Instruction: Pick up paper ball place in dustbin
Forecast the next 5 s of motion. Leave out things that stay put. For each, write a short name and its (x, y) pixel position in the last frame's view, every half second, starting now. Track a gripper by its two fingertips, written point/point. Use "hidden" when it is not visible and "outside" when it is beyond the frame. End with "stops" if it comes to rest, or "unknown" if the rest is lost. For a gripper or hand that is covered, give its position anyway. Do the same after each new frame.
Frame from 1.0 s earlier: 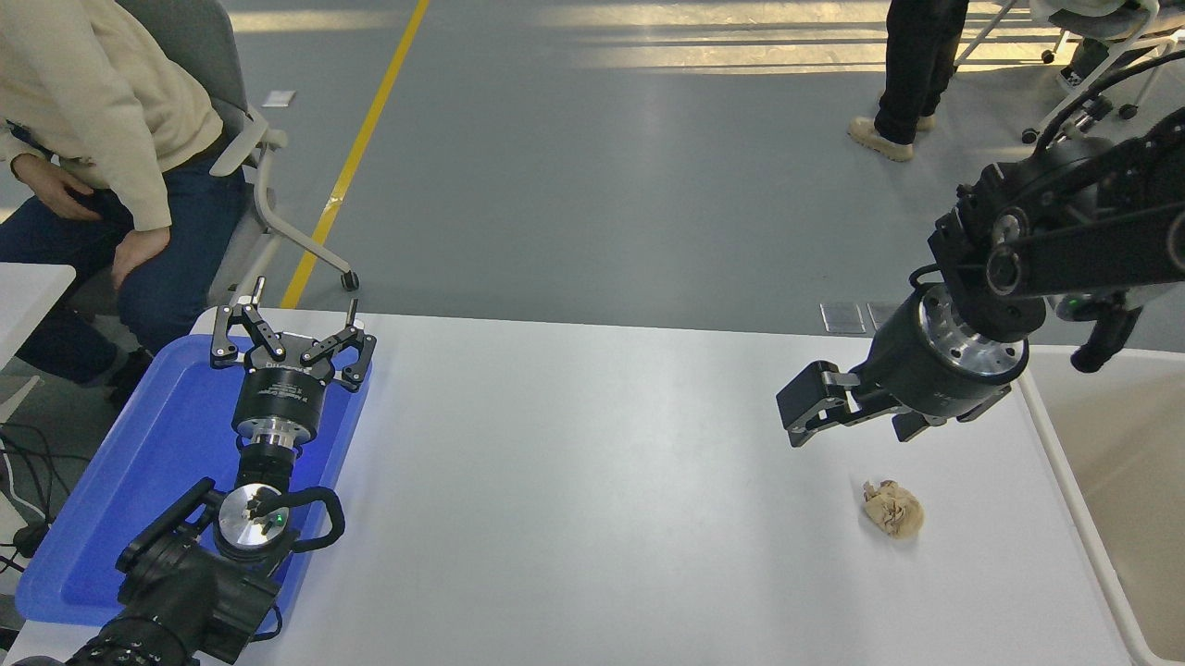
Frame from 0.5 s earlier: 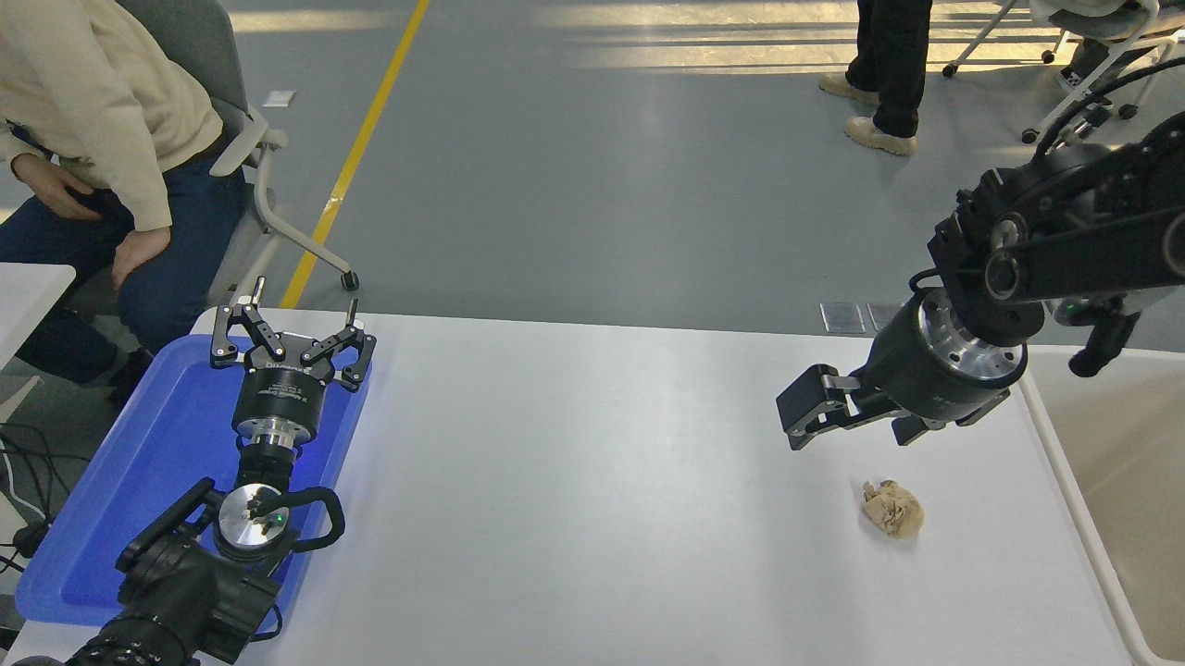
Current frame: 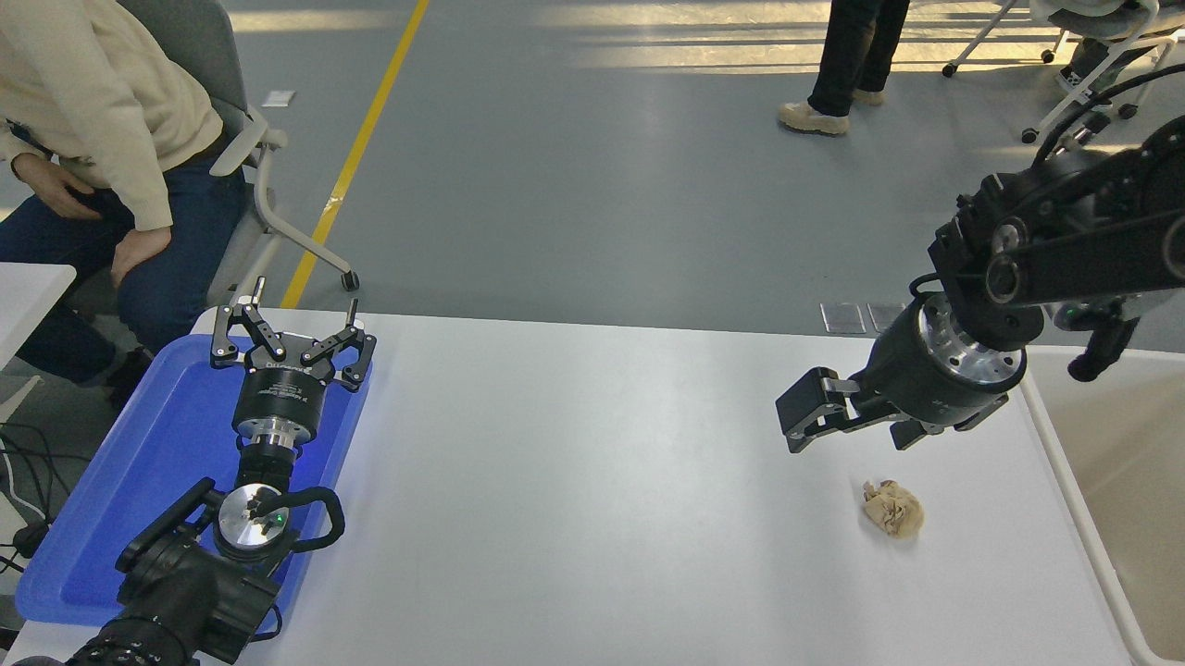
crumpled brown paper ball: (892, 509) (892, 509) (892, 509) (892, 509) (892, 509) (892, 509) (892, 509) (890, 505) (897, 474) (913, 395) (944, 358)
robot's right gripper: (800, 436)/(896, 433) (810, 438)/(904, 440) (845, 462)/(931, 459) (872, 477)/(952, 468) (867, 499)/(941, 492) (858, 496)/(930, 493) (864, 500)/(920, 498) (890, 510)/(890, 510) (900, 474)/(900, 474) (913, 396)/(913, 396) (948, 353)/(948, 353)

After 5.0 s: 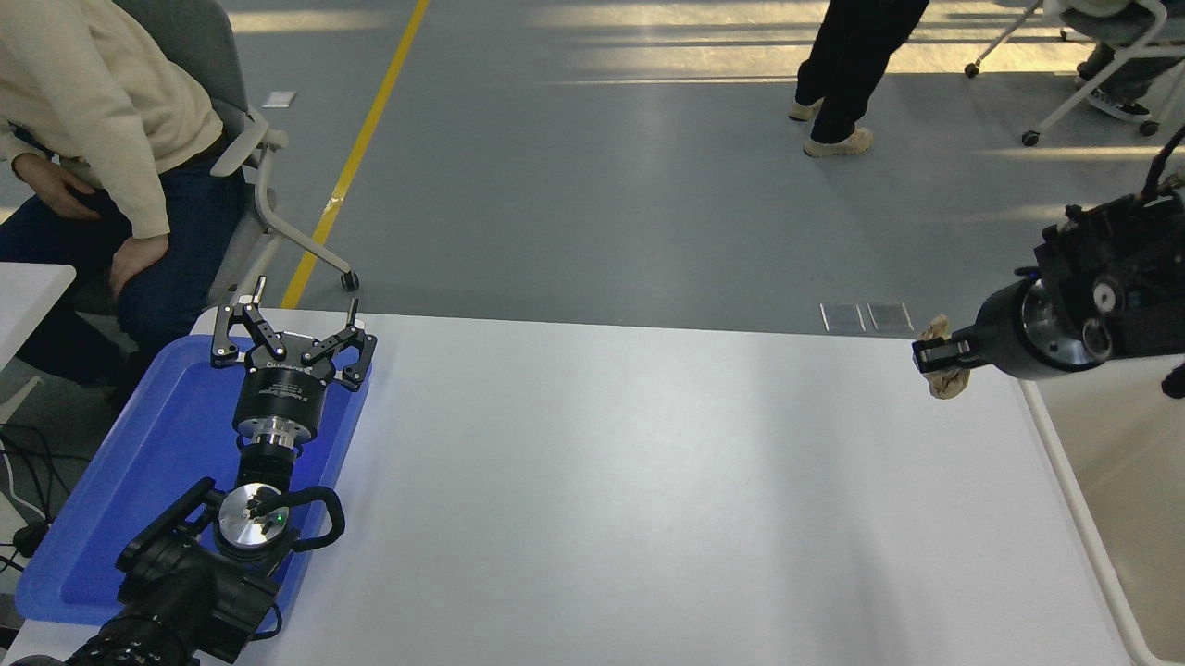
crumpled brown paper ball: (942, 359) (970, 352) (1005, 355) (1082, 386) hidden hidden hidden hidden (1113, 559) hidden hidden
robot's right gripper: (946, 354)/(946, 354) (971, 346)/(971, 345) (1008, 350)/(1010, 350) (1079, 375)/(1081, 375) outside outside outside outside (1172, 482)/outside (1151, 457)/outside (1095, 339)/(1126, 404)

